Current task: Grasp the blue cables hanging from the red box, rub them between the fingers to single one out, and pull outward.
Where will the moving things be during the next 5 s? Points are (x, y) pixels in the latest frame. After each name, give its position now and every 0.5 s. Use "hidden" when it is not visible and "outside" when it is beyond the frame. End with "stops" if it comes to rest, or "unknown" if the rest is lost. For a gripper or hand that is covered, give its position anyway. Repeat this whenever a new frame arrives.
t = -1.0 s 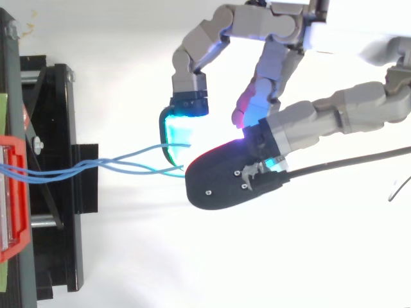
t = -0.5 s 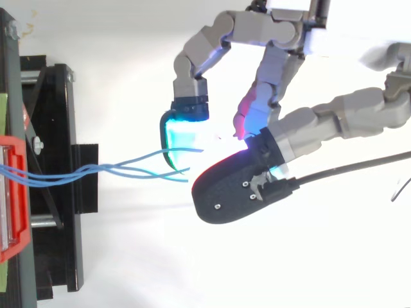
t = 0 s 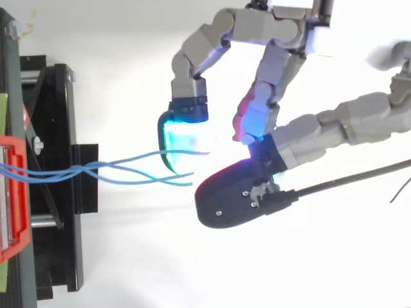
blue cables: (100, 169) (102, 172) (104, 175) (103, 174) (101, 175) (93, 182) (85, 189) (79, 193) (83, 180) (87, 168) (89, 165)
robot's hand: (264, 172) (269, 173) (269, 173) (268, 173) (271, 176) (247, 172) (209, 162) (174, 166) (186, 163) (202, 154) (223, 152)

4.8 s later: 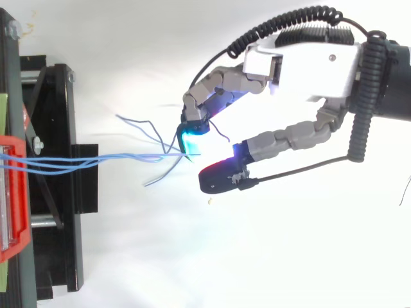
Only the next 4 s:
blue cables: (90, 161) (89, 170) stops

